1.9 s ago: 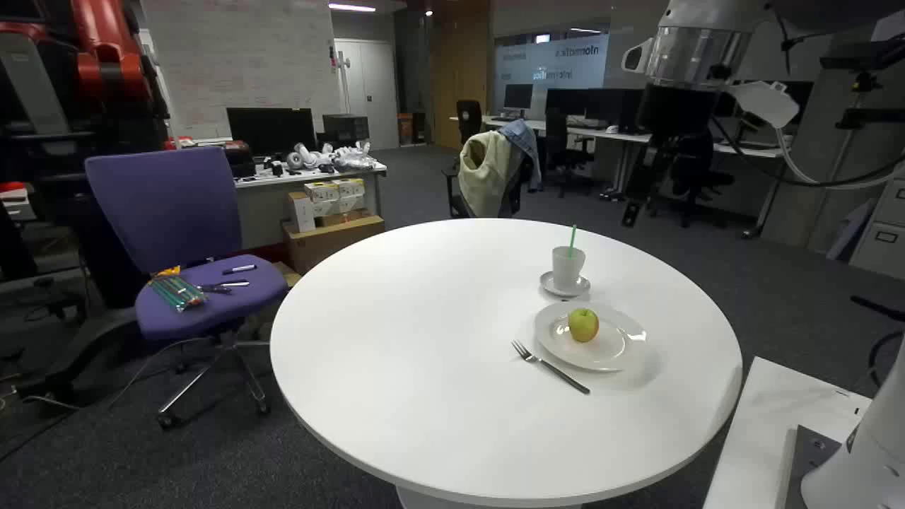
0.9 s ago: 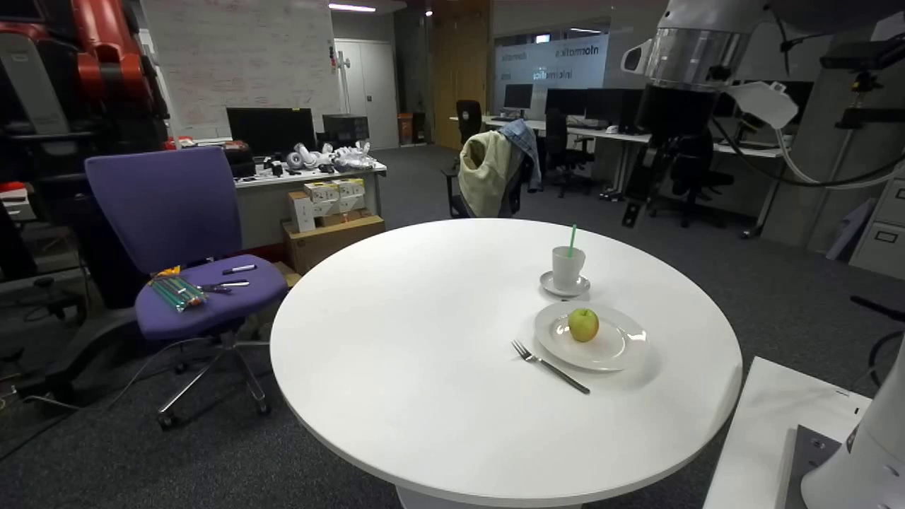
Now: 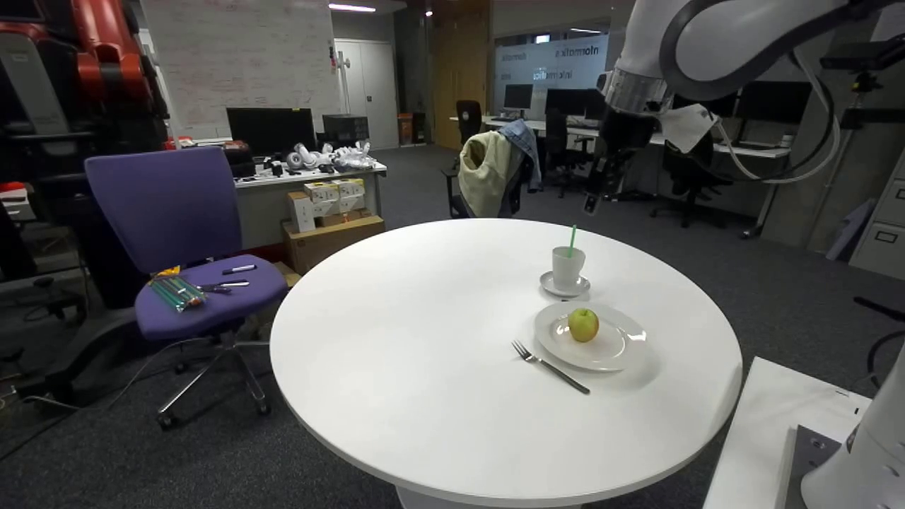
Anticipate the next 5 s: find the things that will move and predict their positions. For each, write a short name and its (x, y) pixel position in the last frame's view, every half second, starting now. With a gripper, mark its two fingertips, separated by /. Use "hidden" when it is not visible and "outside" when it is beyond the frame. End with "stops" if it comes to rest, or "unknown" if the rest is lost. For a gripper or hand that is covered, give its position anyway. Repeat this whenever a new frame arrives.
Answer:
gripper: (608, 195)/(589, 213) (607, 213)/(586, 231) (607, 213)/(586, 230) (606, 238)/(588, 257) (597, 273)/(586, 297) (584, 290)/(571, 312) (584, 290)/(571, 311) (592, 294)/(578, 315) (601, 302)/(587, 323) (587, 318)/(573, 338) (576, 323)/(563, 340)

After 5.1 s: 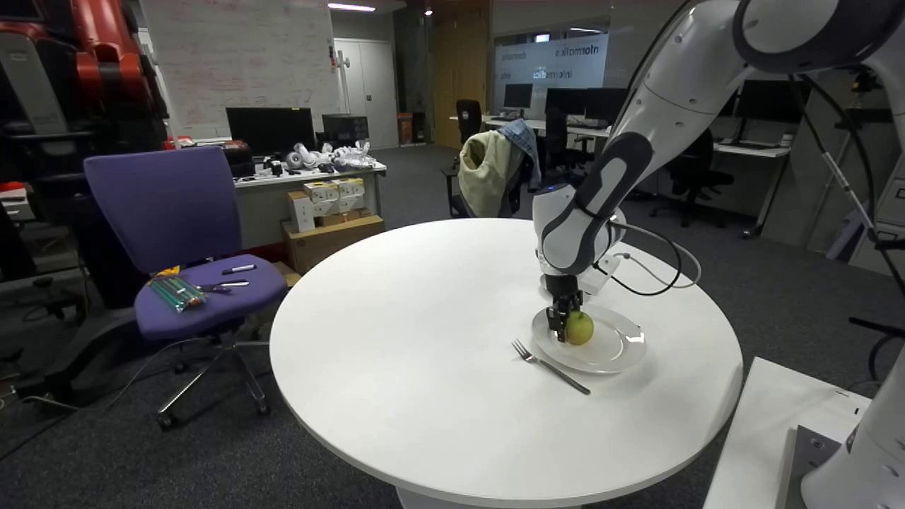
green apple: (578, 328) (577, 328) (577, 328) (579, 328) (580, 327) (573, 322) (549, 342) (525, 361) (502, 376) (491, 380) (492, 380)
gripper: (575, 324)/(563, 341) (573, 324)/(561, 341) (576, 321)/(561, 342) (586, 322)/(571, 343) (590, 322)/(579, 338) (583, 316)/(574, 334) (557, 332)/(551, 353) (527, 356)/(520, 376) (513, 374)/(501, 394) (501, 376)/(485, 402) (496, 372)/(479, 398)

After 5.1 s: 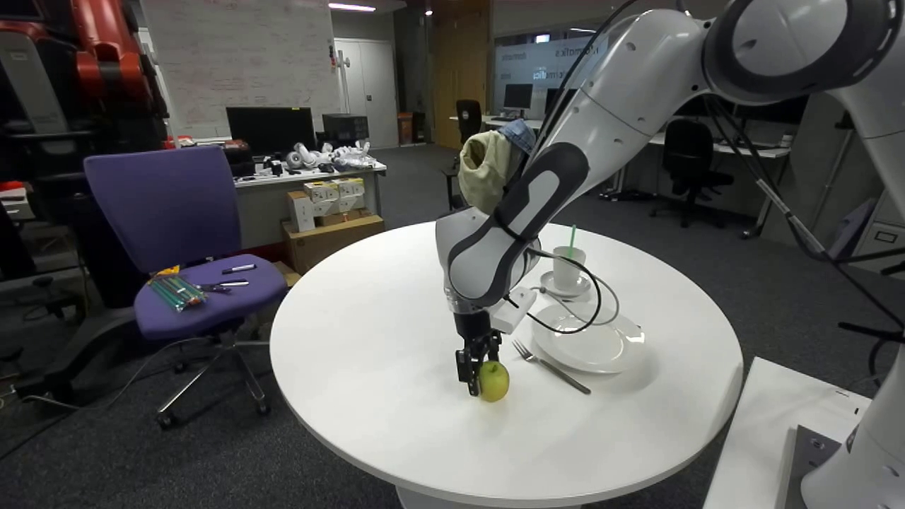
gripper: (494, 369)/(478, 394) (511, 350)/(496, 378) (558, 331)/(542, 356) (567, 332)/(550, 356) (568, 335)/(550, 359) (564, 341)/(538, 364) (581, 351)/(555, 375) (593, 370)/(569, 396) (594, 373)/(572, 400) (597, 372)/(574, 398) (605, 364)/(581, 388)

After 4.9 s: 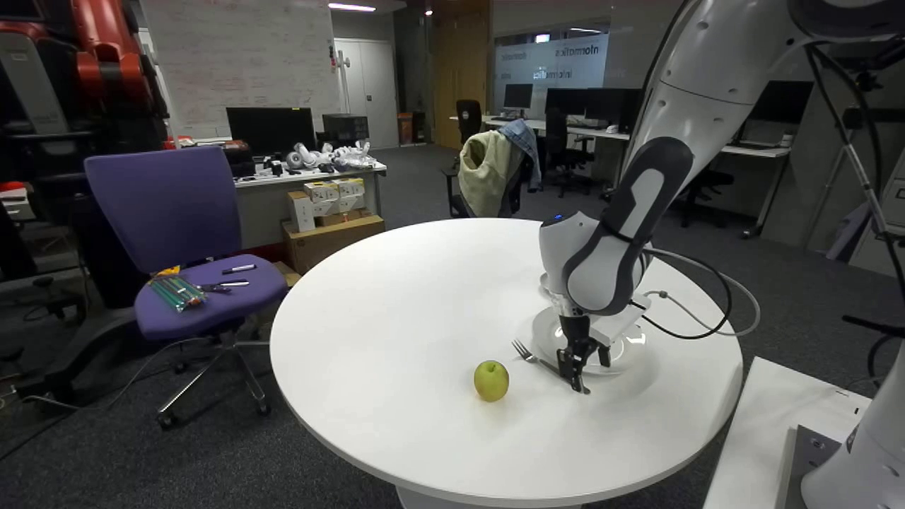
gripper: (604, 366)/(580, 390) (609, 360)/(584, 383) (610, 358)/(585, 380) (601, 359)/(579, 385) (598, 354)/(578, 381) (584, 369)/(569, 396) (584, 373)/(569, 398) (589, 378)/(575, 397) (584, 377)/(569, 395) stops

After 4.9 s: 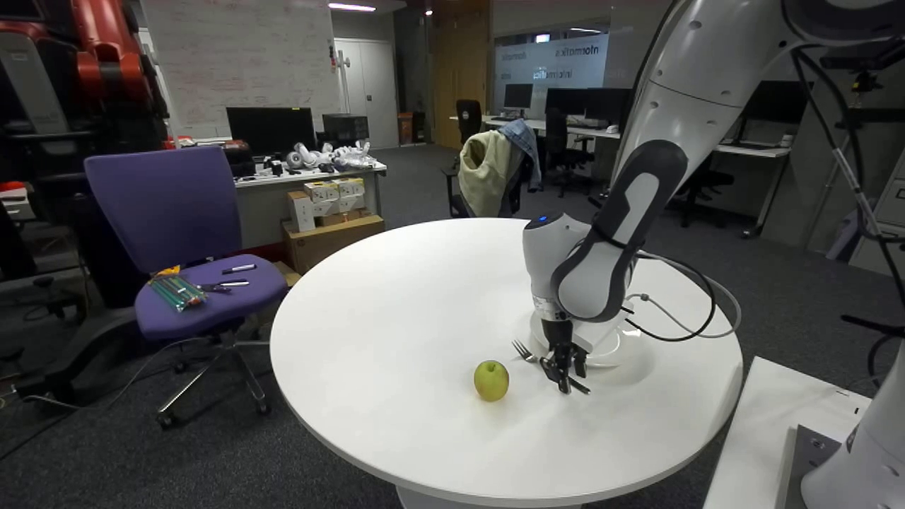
metal fork: (550, 366) (551, 365) (551, 364) (542, 360) (540, 342) (556, 321) (564, 317) (567, 319) (569, 322) stops
gripper: (580, 375)/(565, 391) (574, 376)/(566, 383) (571, 375)/(567, 378) (561, 374)/(557, 378) (558, 357)/(554, 360) (573, 334)/(569, 338) (591, 319)/(588, 322) (591, 328)/(588, 331) (590, 333)/(587, 336) stops

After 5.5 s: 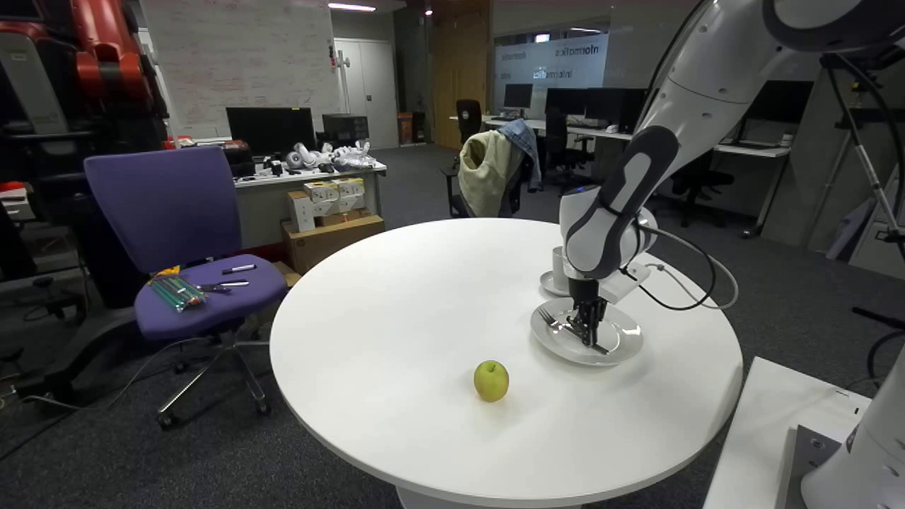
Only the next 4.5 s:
gripper: (592, 341)/(588, 344) (593, 339)/(586, 346) (595, 322)/(576, 338) (602, 299)/(582, 317) (627, 297)/(614, 314) (626, 297)/(613, 314) (630, 295)/(616, 312) (644, 277)/(625, 289) (652, 285)/(642, 291) (652, 280)/(647, 286)

